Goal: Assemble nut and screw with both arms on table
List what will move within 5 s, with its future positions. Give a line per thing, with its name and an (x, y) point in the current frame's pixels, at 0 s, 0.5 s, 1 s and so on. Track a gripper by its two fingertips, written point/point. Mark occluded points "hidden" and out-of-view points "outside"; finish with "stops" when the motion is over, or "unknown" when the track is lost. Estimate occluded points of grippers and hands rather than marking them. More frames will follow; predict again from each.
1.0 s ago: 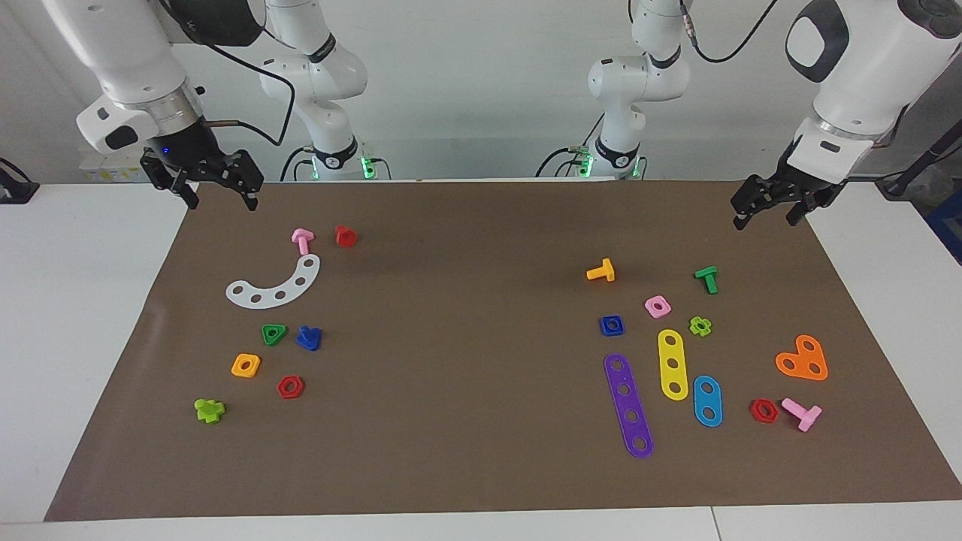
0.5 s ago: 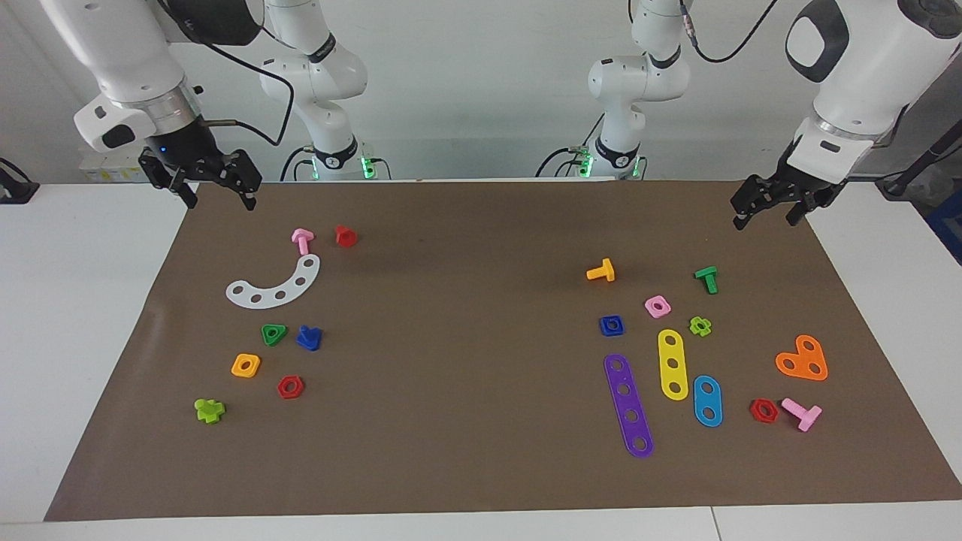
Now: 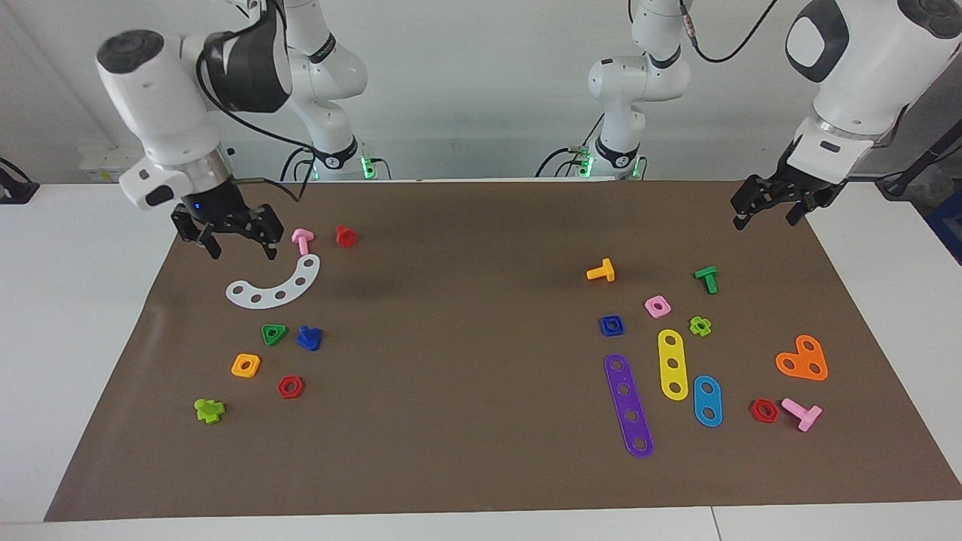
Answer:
blue screw: (308, 338) (308, 338) (308, 338) (308, 338) (308, 338) (308, 337) (362, 325) (463, 314) (527, 326) (529, 331) (528, 334)
robot's left gripper: (742, 225)/(792, 220) (742, 225)/(792, 220) (742, 225)/(792, 220) (742, 225)/(792, 220) (742, 225)/(792, 220) (742, 225)/(792, 220) (742, 224)/(791, 219) (736, 224)/(787, 221) (733, 222)/(786, 223) (725, 220)/(775, 221) (675, 258)/(718, 254)
robot's right gripper: (220, 256)/(271, 256) (282, 343)/(326, 332) (291, 345)/(322, 337) (294, 344)/(317, 338) (296, 341)/(317, 335) (302, 339)/(311, 337) (331, 325)/(341, 323) (465, 309)/(475, 309) (526, 326)/(535, 326) (525, 331)/(533, 331) (514, 329)/(546, 331)

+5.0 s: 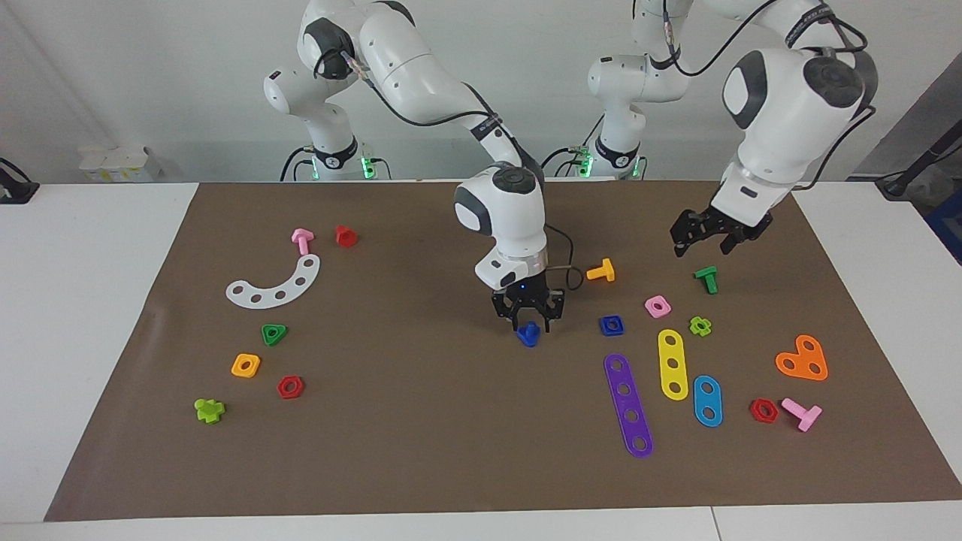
blue square nut: (612, 325) (612, 325) (612, 325) (612, 325) (612, 325) (603, 325) (557, 325) (535, 325) stops
robot's left gripper: (683, 250)/(727, 247) (637, 311)/(673, 306) (600, 327)/(631, 322) (597, 327)/(625, 323) (603, 325)/(622, 323) (599, 325)/(618, 323) (545, 325)/(565, 323) (524, 324)/(544, 322) (523, 324)/(543, 322) (521, 326)/(543, 324) (521, 325)/(562, 320)
robot's right gripper: (517, 330)/(545, 331) (412, 315)/(460, 322) (304, 268)/(354, 276) (213, 208)/(264, 213) (185, 193)/(236, 196) stops

